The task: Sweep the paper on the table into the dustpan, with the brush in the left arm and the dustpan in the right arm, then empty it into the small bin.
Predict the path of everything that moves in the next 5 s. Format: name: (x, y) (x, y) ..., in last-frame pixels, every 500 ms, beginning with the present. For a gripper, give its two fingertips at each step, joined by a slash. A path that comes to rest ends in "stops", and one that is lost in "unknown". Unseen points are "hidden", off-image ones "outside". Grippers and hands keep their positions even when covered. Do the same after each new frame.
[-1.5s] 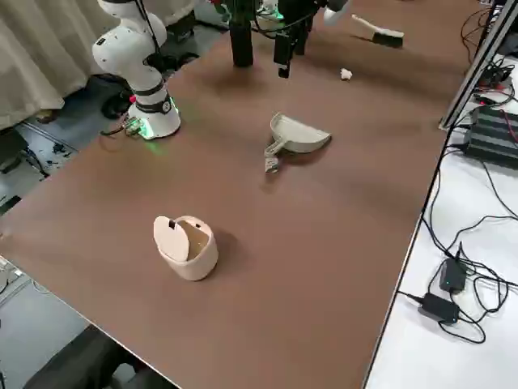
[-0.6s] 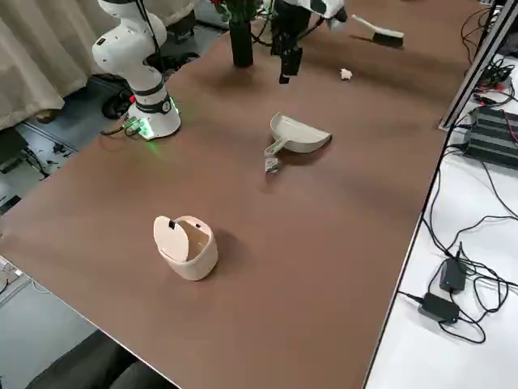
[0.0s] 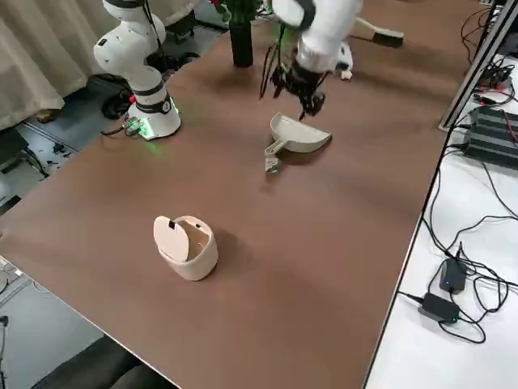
grey-green dustpan: (297, 137) (297, 137) (297, 137) (297, 137) (297, 137) (299, 136) (301, 135) (306, 126) (312, 116) (318, 106) (323, 101)
white hand brush with black bristles: (382, 33) (382, 33) (382, 33) (382, 33) (382, 33) (382, 33) (382, 33) (381, 34) (381, 35) (380, 36) (367, 49)
robot's left gripper: outside outside (372, 7)/(377, 0) (366, 17)/(370, 10) (364, 20)/(368, 13) (361, 23)/(365, 17) (361, 24)/(364, 19) (361, 24)/(362, 22) (362, 21)/(364, 19) (359, 24)/(361, 22) (340, 38)/(342, 36)
robot's right gripper: (301, 117)/(277, 97) (286, 145)/(264, 129) (291, 142)/(268, 130) (289, 151)/(267, 139) (286, 158)/(268, 147) (281, 156)/(272, 151) (283, 153)/(275, 149) (290, 139)/(283, 135) (295, 126)/(288, 122) (300, 114)/(294, 110) (303, 109)/(297, 105)

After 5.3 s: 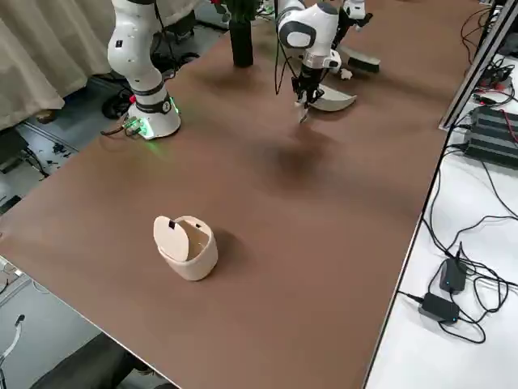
grey-green dustpan: (326, 98) (328, 97) (329, 97) (329, 98) (329, 99) (330, 101) (335, 104) (339, 107) (344, 120) (350, 135) (351, 146)
white hand brush with black bristles: (358, 59) (351, 64) (346, 68) (344, 70) (341, 71) (349, 63) (373, 40) (396, 17) (395, 19) (388, 27) (388, 30)
crumpled white paper: (346, 75) (345, 75) (342, 78) (337, 83) (332, 89) (332, 94) (340, 99) (347, 103) (358, 115) (368, 130) (373, 144)
robot's left gripper: (334, 46)/(337, 44) (330, 50)/(333, 47) (318, 54)/(321, 52) (309, 63)/(312, 60) (310, 63)/(312, 60) (326, 46)/(328, 43) (359, 27)/(360, 24) (377, 6)/(378, 4) (367, 13)/(368, 11) (365, 18)/(366, 16) (366, 23)/(368, 21)
robot's right gripper: (306, 107)/(300, 103) (308, 105)/(302, 101) (308, 105)/(302, 101) (308, 104)/(302, 101) (307, 105)/(301, 101) (306, 110)/(300, 105) (306, 111)/(301, 106) (306, 110)/(302, 104) (305, 119)/(303, 112) (307, 119)/(309, 112) (304, 120)/(310, 114)

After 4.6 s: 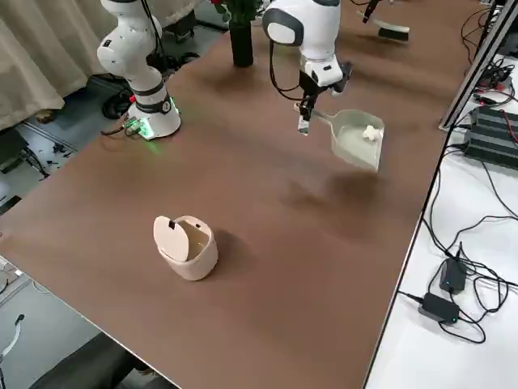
grey-green dustpan: (351, 138) (351, 148) (351, 158) (350, 169) (331, 176) (312, 184) (294, 189) (278, 184) (261, 179) (244, 178) (225, 183)
crumpled white paper: (371, 133) (373, 147) (376, 161) (378, 175) (358, 187) (338, 200) (319, 209) (301, 207) (284, 204) (265, 206) (243, 213)
robot's left gripper: (365, 20)/(367, 18) (367, 23)/(368, 21) (367, 24)/(368, 22) (367, 24)/(369, 21) (369, 23)/(372, 18) (383, 3)/outside outside outside outside outside outside
robot's right gripper: (306, 119)/(310, 112) (304, 121)/(310, 115) (306, 124)/(314, 120) (314, 129)/(323, 124) (318, 131)/(328, 127) (315, 138)/(325, 136) (291, 141)/(301, 141) (276, 132)/(286, 134) (277, 125)/(287, 127) (272, 127)/(282, 129) (259, 134)/(268, 137)

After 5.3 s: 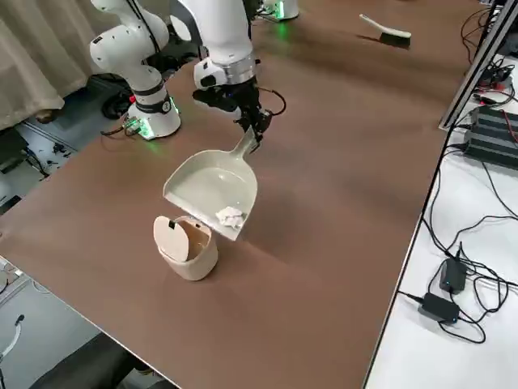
grey-green dustpan: (214, 186) (198, 188) (192, 184) (189, 179) (185, 178) (181, 179) (178, 181) (180, 176) (193, 169) (209, 163) (242, 145)
crumpled white paper: (230, 217) (212, 219) (205, 215) (201, 210) (199, 210) (197, 212) (195, 214) (195, 241) (195, 248) stops
robot's right gripper: (250, 136)/(259, 139) (237, 140)/(245, 144) (228, 138)/(236, 144) (227, 128)/(234, 133) (221, 125)/(230, 130) (215, 121)/(223, 125) (204, 123)/(213, 127) (203, 117)/(212, 122) (202, 116)/(212, 120) (224, 100)/(235, 102) (249, 83)/(260, 80)

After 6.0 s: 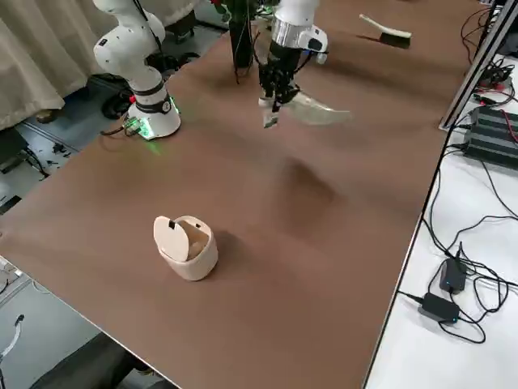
grey-green dustpan: (308, 109) (299, 132) (291, 156) (287, 163) stops
robot's right gripper: (275, 111)/(268, 105) (283, 138)/(273, 134) (280, 177)/(271, 174) (275, 190)/(266, 187) (279, 188)/(266, 183) (290, 173)/(264, 160) (298, 133)/(277, 111) (299, 116)/(289, 90) (311, 98)/(320, 78) (307, 80)/(322, 61) (291, 77)/(308, 58)

